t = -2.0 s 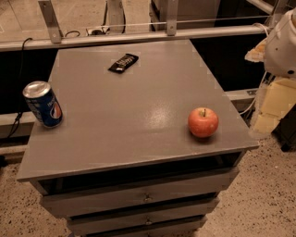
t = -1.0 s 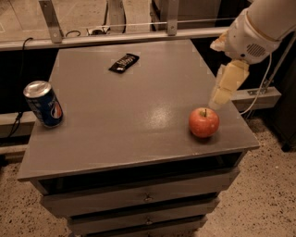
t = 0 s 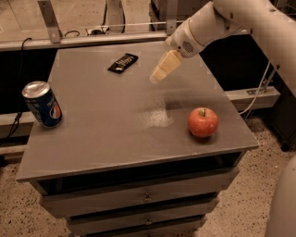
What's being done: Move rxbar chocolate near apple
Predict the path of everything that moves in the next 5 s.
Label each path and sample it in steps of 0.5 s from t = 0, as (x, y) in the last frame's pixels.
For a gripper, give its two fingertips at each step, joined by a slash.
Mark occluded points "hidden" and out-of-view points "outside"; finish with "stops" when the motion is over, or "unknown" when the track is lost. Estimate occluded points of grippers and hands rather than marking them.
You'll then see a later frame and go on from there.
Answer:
robot gripper with yellow fingers: (153, 81)/(167, 41) (150, 81)/(165, 43) (139, 80)/(159, 47) (130, 80)/(151, 49) (122, 79)/(143, 52) (116, 78)/(137, 53) (114, 75)/(135, 54) (114, 75)/(133, 55) (114, 74)/(129, 56) (114, 72)/(124, 60) (115, 71)/(121, 61)

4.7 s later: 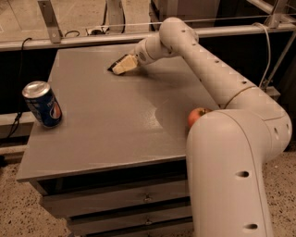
black chocolate rxbar: (123, 63) (122, 63) (121, 63) (123, 59) (131, 47) (140, 34) (156, 36) (174, 48) (182, 63) (185, 76) (185, 84)
robot gripper with yellow fingers: (115, 72)/(122, 61) (115, 71)/(121, 62) (115, 71)/(119, 63) (118, 67)/(121, 60) (127, 56)/(130, 48) (137, 44)/(139, 35) (153, 45)/(155, 37) (170, 56)/(172, 49) (177, 71)/(179, 64) (181, 83)/(182, 76) (181, 91)/(182, 84)

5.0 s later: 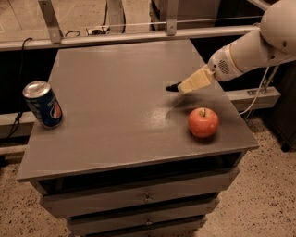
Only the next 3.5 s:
black chocolate rxbar: (185, 84) (188, 87) (190, 90) (189, 97) (189, 104) stops
robot gripper with yellow fingers: (181, 91)/(182, 84) (183, 94)/(184, 87) (185, 97)/(185, 91) (183, 98)/(194, 84) (181, 100)/(203, 76) (187, 88)/(212, 60) (201, 68)/(224, 32) (210, 54)/(234, 10)

